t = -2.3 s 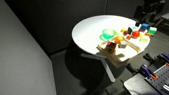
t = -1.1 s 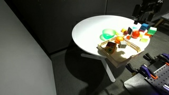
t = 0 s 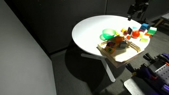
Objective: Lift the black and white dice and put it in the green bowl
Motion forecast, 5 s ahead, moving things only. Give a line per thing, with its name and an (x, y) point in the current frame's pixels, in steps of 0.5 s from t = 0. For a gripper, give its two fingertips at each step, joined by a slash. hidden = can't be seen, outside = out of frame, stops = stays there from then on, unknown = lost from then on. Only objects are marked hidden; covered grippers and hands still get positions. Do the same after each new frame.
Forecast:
gripper: (138, 19)/(129, 21) (137, 20)/(130, 22) (137, 20)/(130, 22) (139, 20)/(132, 22) (142, 20)/(133, 21) (141, 20)/(133, 21) (142, 21)/(133, 22) (142, 23)/(133, 24) (140, 24)/(132, 25) (138, 26)/(131, 27) (138, 27)/(131, 29)

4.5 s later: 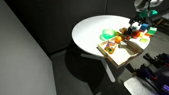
black and white dice: (133, 31) (133, 31) (133, 31) (133, 31) (133, 31) (133, 30) (133, 27) (132, 23) (131, 22) (129, 24) (127, 26)
gripper: (138, 26)/(131, 27) (138, 27)/(131, 29) (139, 28)/(131, 29) (139, 28)/(132, 29) (138, 28)/(132, 30) (136, 29)/(134, 29) (136, 25)/(135, 25) (136, 21)/(135, 21) (134, 20)/(133, 20) (131, 22)/(131, 22) (131, 24)/(130, 24)

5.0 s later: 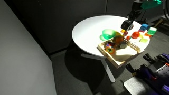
black and white dice: (127, 26) (126, 28) (124, 30) (122, 32) (120, 32) (119, 30) (117, 29) (114, 29) (112, 29) (109, 32) (108, 33)
gripper: (131, 24)/(130, 24) (131, 25)/(130, 25) (130, 26)/(129, 26) (126, 30)/(125, 30) (124, 30)/(123, 31) (123, 28)/(122, 28) (120, 27)/(119, 27) (116, 26)/(116, 27) (115, 26)/(113, 27) (116, 24)/(111, 27) (117, 23)/(111, 27)

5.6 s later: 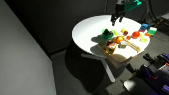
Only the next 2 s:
gripper: (120, 22)/(113, 26) (128, 23)/(120, 26) (135, 22)/(128, 25) (142, 17)/(134, 22) (147, 14)/(138, 19)

